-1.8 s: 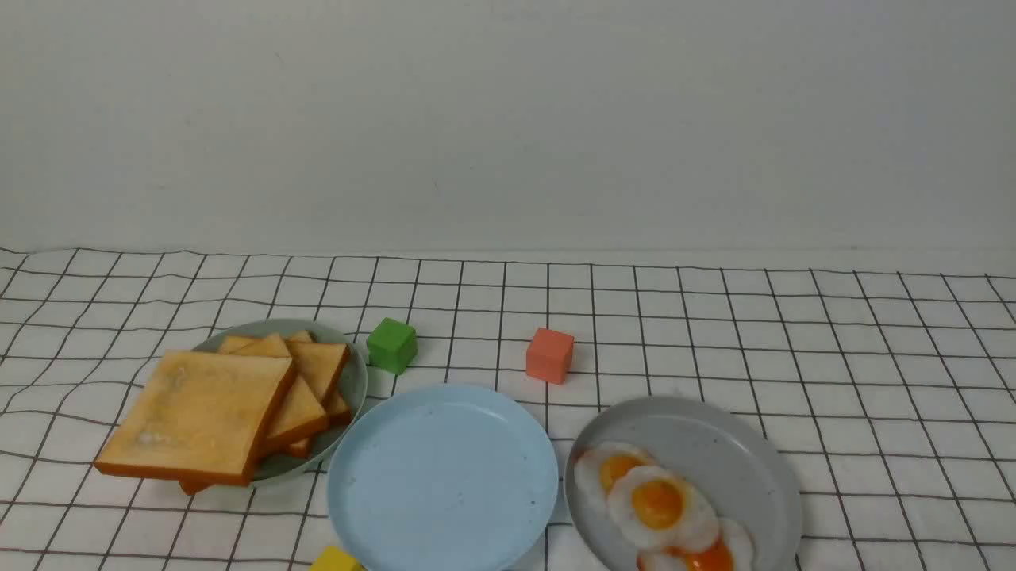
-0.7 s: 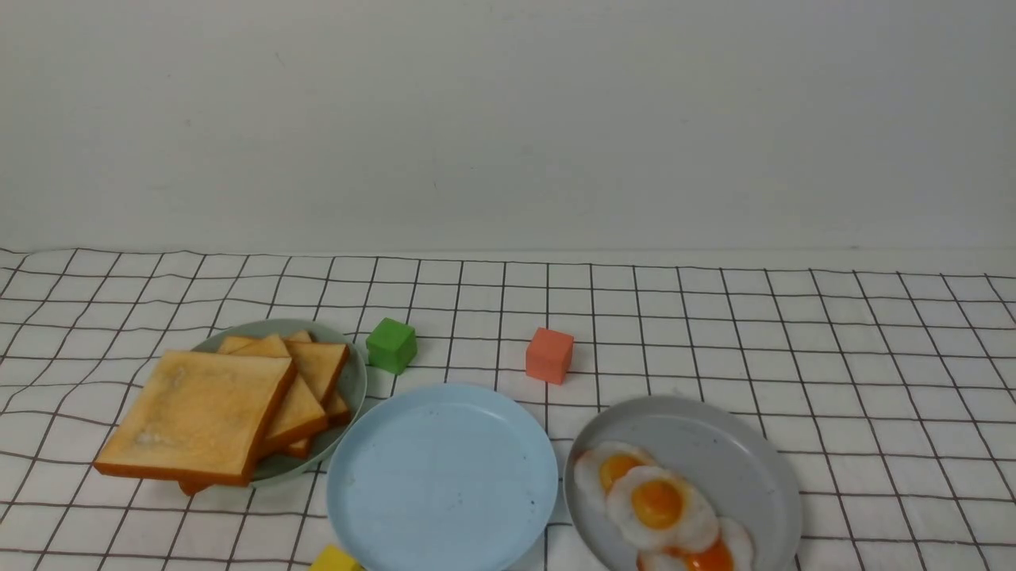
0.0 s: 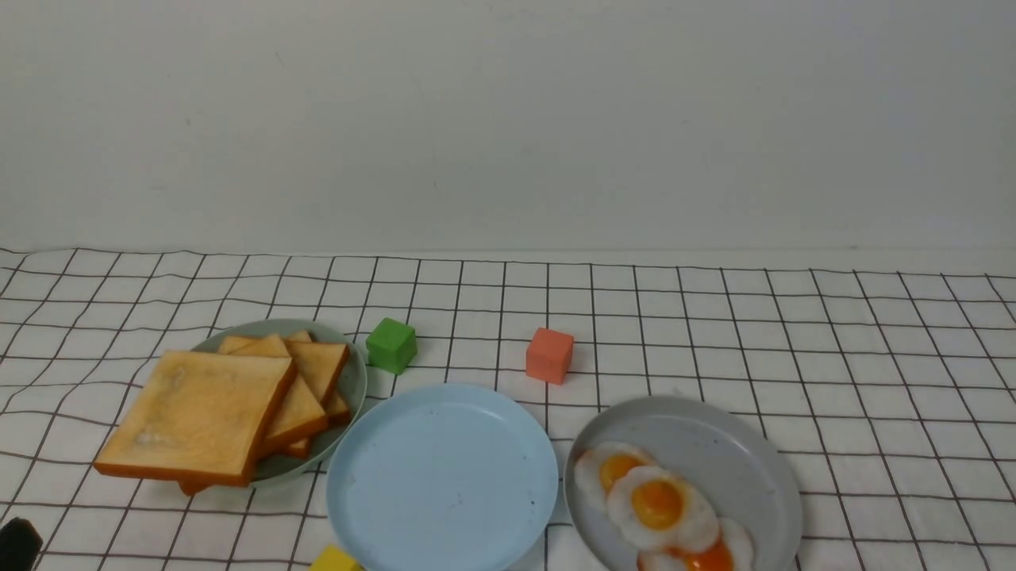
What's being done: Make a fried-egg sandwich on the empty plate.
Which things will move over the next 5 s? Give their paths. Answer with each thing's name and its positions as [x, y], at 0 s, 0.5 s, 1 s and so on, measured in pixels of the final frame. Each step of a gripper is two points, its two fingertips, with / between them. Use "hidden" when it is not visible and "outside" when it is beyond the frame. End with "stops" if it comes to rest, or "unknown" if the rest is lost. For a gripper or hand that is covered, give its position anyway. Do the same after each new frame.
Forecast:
toast slice: [197, 416] [197, 416] [197, 416] [197, 416] [198, 416] [199, 417] [204, 413] [212, 402] [222, 374] [226, 379] [230, 382]
robot's left gripper: outside/[18, 541] outside outside [91, 362]/[132, 343] [48, 394]/[87, 360] [63, 445]/[139, 394] [103, 467]/[166, 423] [139, 450]/[145, 446] [148, 385]/[148, 385] [141, 397]/[163, 380] [160, 427]/[190, 399]
robot's right gripper: outside outside outside [966, 350]/[1003, 351] [882, 462]/[912, 449] [883, 467]/[913, 454] [884, 480]/[914, 467] [884, 480]/[914, 467] [886, 490]/[916, 477] stops

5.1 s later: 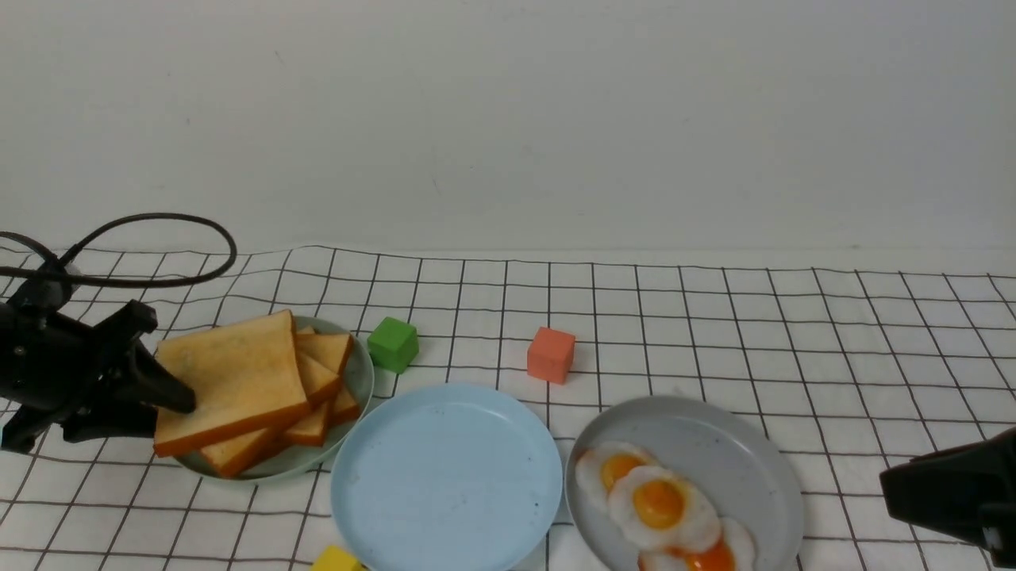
toast slice: [230, 382] [232, 369] [233, 355] [255, 386] [252, 391] [251, 392] [257, 392] [270, 352] [387, 377] [482, 447] [483, 463]
toast slice: [244, 393] [249, 386] [253, 379] [271, 386] [266, 391] [263, 392] [267, 392] [268, 396] stops
fried egg: [662, 509] [668, 510] [675, 511] [708, 517] stops
green plate: [268, 400] [275, 399] [281, 398] [305, 400] stops
light blue plate: [446, 481] [453, 480] [459, 479] [489, 481] stops
grey plate: [684, 495] [691, 495] [697, 495] [729, 501] [729, 501] [729, 501] [731, 501] stops
robot's left gripper: [167, 424]/[191, 402] [150, 393]/[164, 382] [153, 362]/[164, 352] [185, 418]/[198, 410] [178, 418]/[212, 394] [170, 408]/[205, 384] [192, 419]/[222, 396] [201, 382]/[205, 379] [359, 390]/[363, 388] [414, 444]/[442, 435] [348, 342]/[418, 347]
robot's right gripper: [887, 494]/[917, 480] [891, 515]/[920, 500] [896, 537]/[925, 522] [900, 560]/[928, 544] [897, 562]/[925, 546] [893, 567]/[920, 550] outside/[920, 556] outside/[919, 561] outside/[917, 556] [889, 544]/[922, 532] [812, 472]/[852, 450]

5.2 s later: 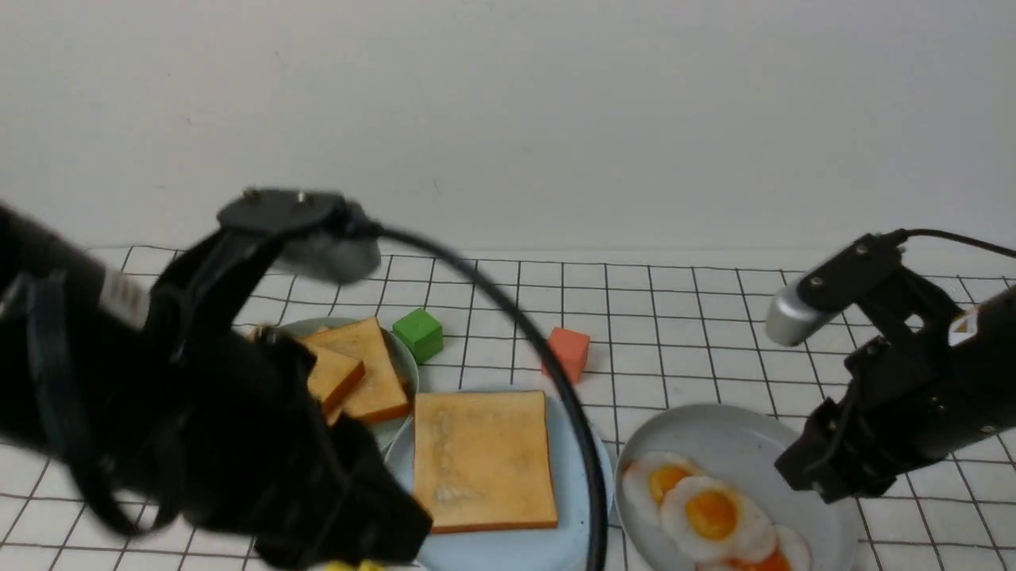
fried egg: [716, 519] [716, 519] [716, 519] [716, 520] [716, 520] [716, 520] [716, 520] [714, 522] [620, 478] [527, 433] [487, 450]
robot's left gripper: [382, 509]/[417, 533] outside outside outside outside outside outside outside outside outside outside
robot's right gripper: [785, 475]/[811, 447] [746, 493]/[763, 468] [715, 489]/[732, 465] [723, 496]/[724, 495] [725, 490]/[729, 483] [732, 482]/[743, 462] [722, 491]/[733, 472] [718, 505]/[722, 499] [740, 499]/[741, 498] [585, 381]/[587, 379] [498, 403]/[529, 386]

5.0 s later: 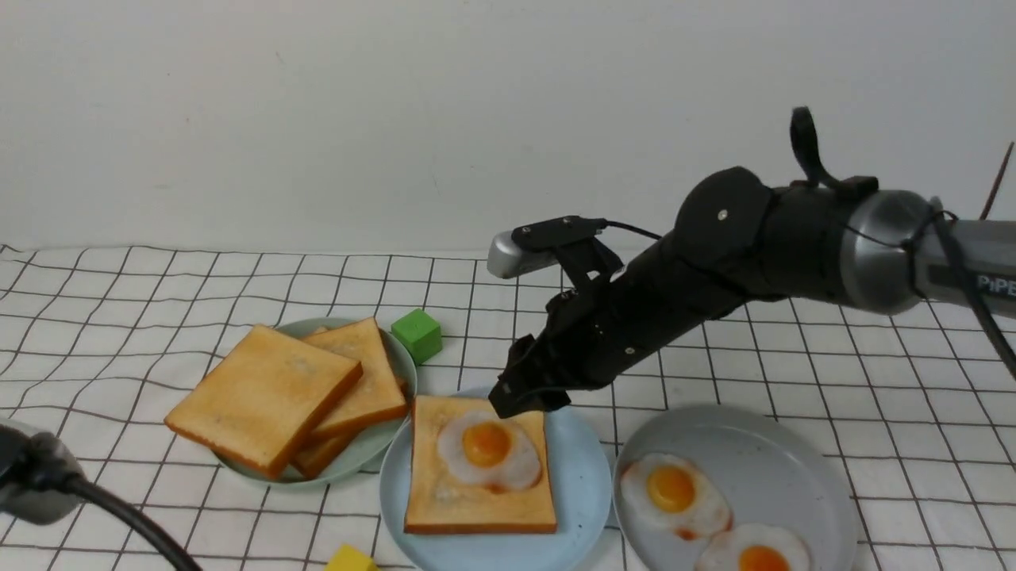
toast slice: [264, 400] [264, 400] [264, 400] [264, 400] [264, 399] [260, 378] [327, 359] [478, 408] [479, 427] [479, 446] [479, 447]
robot's left gripper: outside [323, 521]/[350, 514] [198, 340]/[239, 313] [157, 342]/[219, 318] [206, 390]/[253, 372] [224, 383]/[227, 382] [230, 300]/[232, 299] [442, 397]/[445, 396] [404, 440]/[435, 430] [327, 403]/[397, 398] outside
robot's right gripper: [497, 404]/[526, 389] [654, 298]/[711, 256] [904, 493]/[959, 419] outside/[1000, 489] outside/[950, 474] [918, 569]/[947, 482] [920, 564]/[945, 486] [917, 545]/[945, 468] [920, 529]/[950, 454] [984, 482]/[992, 473] [1014, 556]/[1014, 556]

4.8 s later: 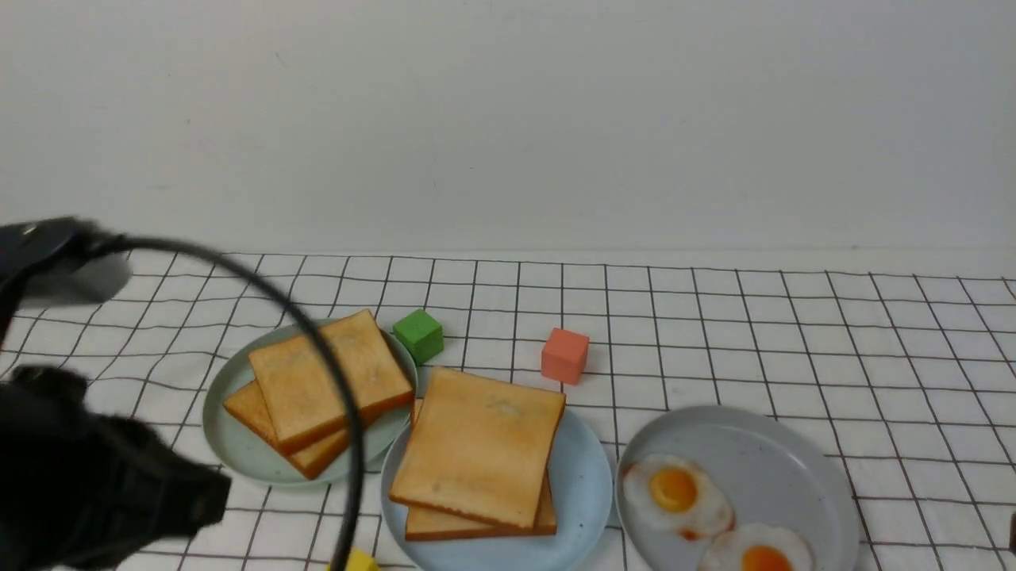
robot's left gripper: [224, 481]/[224, 481] outside outside outside outside stops

